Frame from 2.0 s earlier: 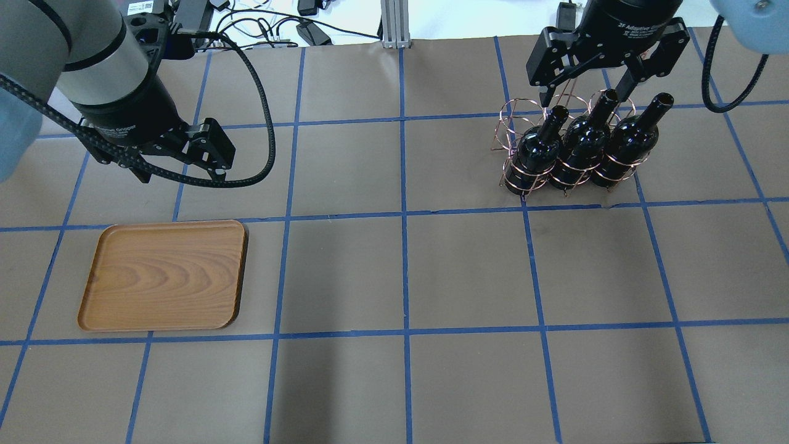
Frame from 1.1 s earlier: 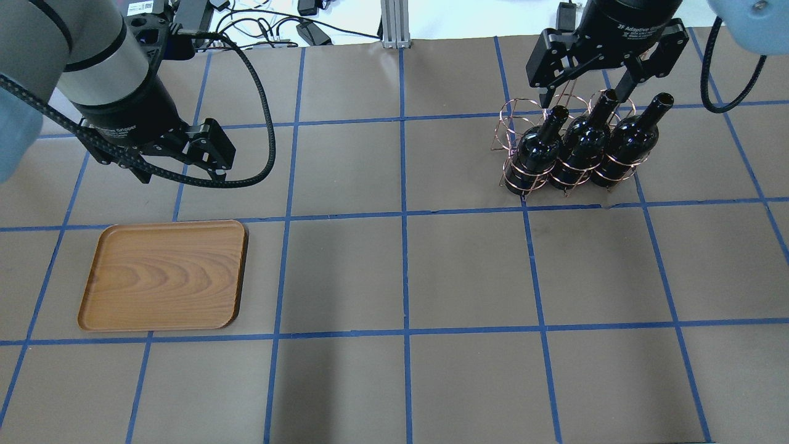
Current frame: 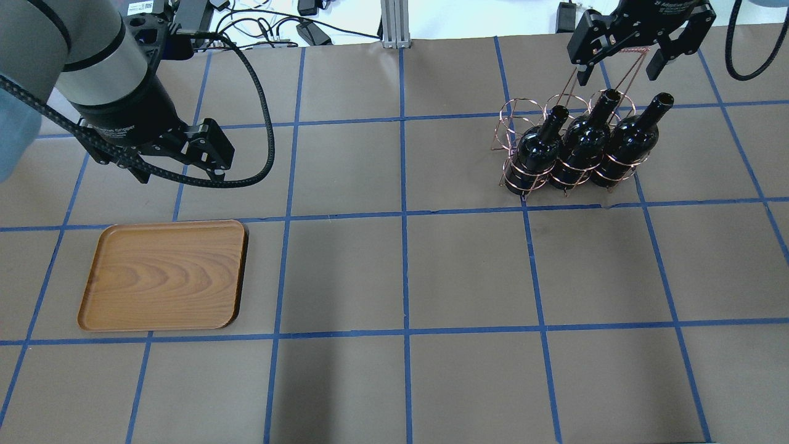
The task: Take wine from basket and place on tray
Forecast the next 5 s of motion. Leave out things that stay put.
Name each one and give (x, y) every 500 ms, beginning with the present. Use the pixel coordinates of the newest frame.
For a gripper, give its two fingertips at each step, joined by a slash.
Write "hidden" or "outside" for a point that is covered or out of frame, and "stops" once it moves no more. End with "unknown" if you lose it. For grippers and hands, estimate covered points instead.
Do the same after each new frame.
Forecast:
dark wine bottle: (584, 142) (584, 142) (584, 142) (584, 142) (584, 142) (590, 154) (595, 166) (587, 181) (502, 214) (428, 237) (383, 244)
robot's right gripper: (585, 79)/(650, 74) (575, 91)/(628, 83) (579, 104)/(626, 97) (595, 106)/(623, 103) (598, 102)/(617, 100) (611, 81)/(632, 79) (638, 78)/(662, 75) (606, 143)/(631, 140) (504, 180)/(527, 179) (416, 212)/(437, 212) (365, 219)/(386, 221)

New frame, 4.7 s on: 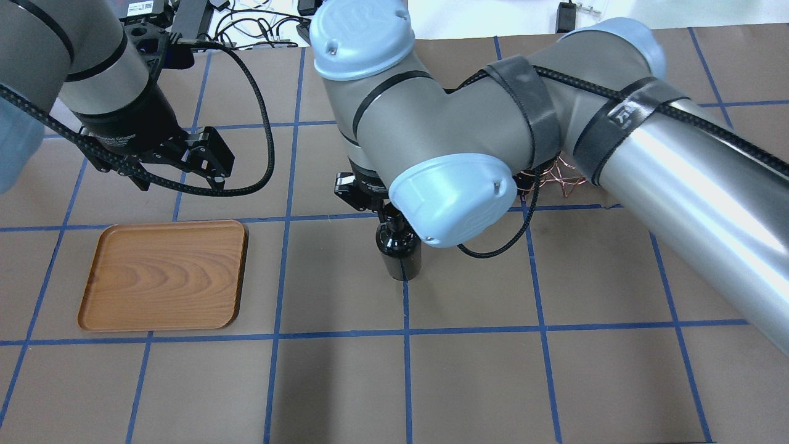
dark wine bottle: (398, 245) (371, 243) (351, 240) (349, 238) (349, 238) (349, 238) (349, 238) (349, 238) (349, 238) (349, 238) (327, 225)
robot's left gripper: (146, 184)/(214, 187) (146, 184)/(215, 187) (146, 185)/(215, 188) (144, 184)/(213, 187) (143, 183)/(212, 185) (164, 174)/(232, 177) (267, 172)/(330, 178) (304, 205)/(362, 211) (309, 209)/(361, 215) (319, 210)/(353, 214) (323, 210)/(343, 213)
robot's right gripper: (389, 216)/(410, 217) (351, 215)/(371, 217) (334, 211)/(354, 214) (328, 209)/(360, 213) (335, 185)/(389, 192) (432, 145)/(496, 147) (526, 128)/(598, 123) (536, 127)/(610, 122) (540, 136)/(615, 130) stops

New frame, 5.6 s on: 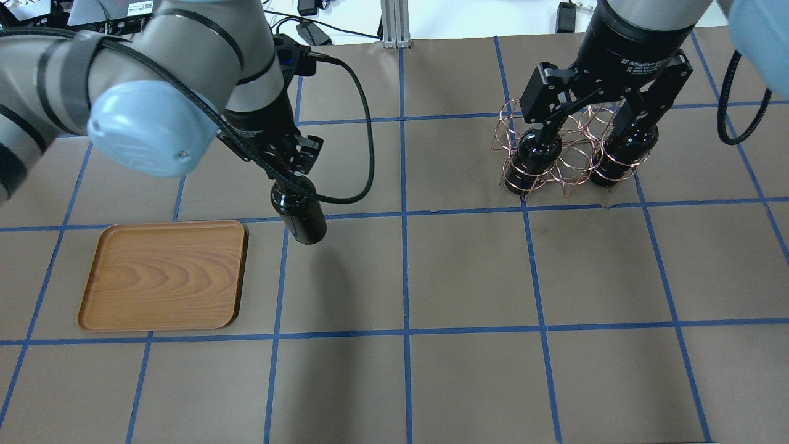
dark wine bottle: (297, 207) (213, 196) (162, 232) (132, 248) (136, 256) (135, 260) (132, 266) stops
robot's left gripper: (274, 176)/(294, 180) (173, 157)/(192, 162) (118, 193)/(135, 198) (82, 213)/(99, 220) (86, 222)/(102, 227) (81, 226)/(97, 231) (78, 226)/(97, 232) (47, 221)/(98, 232) (43, 212)/(108, 210) (102, 177)/(173, 176) (159, 166)/(228, 168)

